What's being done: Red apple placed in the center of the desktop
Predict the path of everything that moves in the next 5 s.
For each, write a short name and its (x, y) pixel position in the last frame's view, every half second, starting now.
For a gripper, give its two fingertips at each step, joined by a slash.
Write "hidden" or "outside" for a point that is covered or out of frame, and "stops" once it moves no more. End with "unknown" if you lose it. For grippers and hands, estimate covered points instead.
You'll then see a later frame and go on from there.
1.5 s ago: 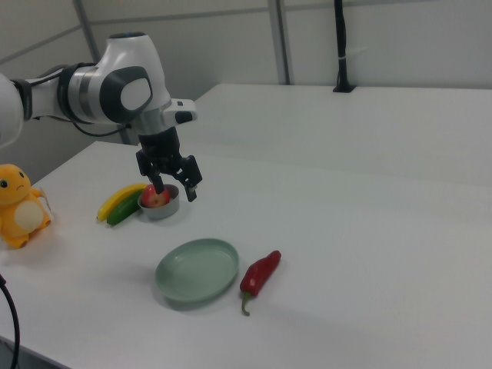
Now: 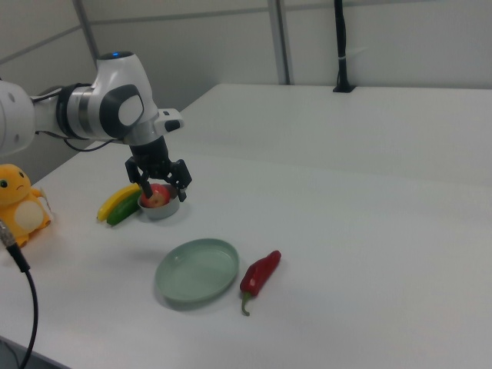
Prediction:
red apple: (155, 198) (155, 198) (155, 198) (155, 198) (154, 193) (150, 183) (147, 173) (158, 172) (188, 183) (212, 197) (231, 214)
gripper: (183, 200)/(153, 197) (175, 190)/(142, 194) (166, 182)/(136, 187) (167, 187)/(138, 193) (165, 191)/(142, 198) (165, 192)/(143, 197) (161, 182)/(139, 185) (163, 155)/(140, 158) (206, 169)/(183, 170) (235, 196)/(212, 197) (257, 217)/(232, 218)

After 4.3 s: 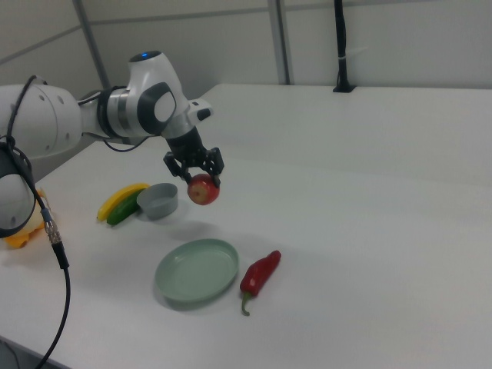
red apple: (203, 189) (221, 205) (240, 222) (250, 231) (250, 232) (249, 233) (244, 231) stops
gripper: (218, 185)/(195, 187) (249, 207)/(225, 207) (260, 222)/(236, 223) (265, 225)/(242, 226) (264, 225)/(241, 226) (267, 222)/(236, 224) (267, 202)/(236, 204) (236, 177)/(207, 175) (197, 168)/(167, 162) (194, 178)/(165, 168) (194, 182)/(164, 172)

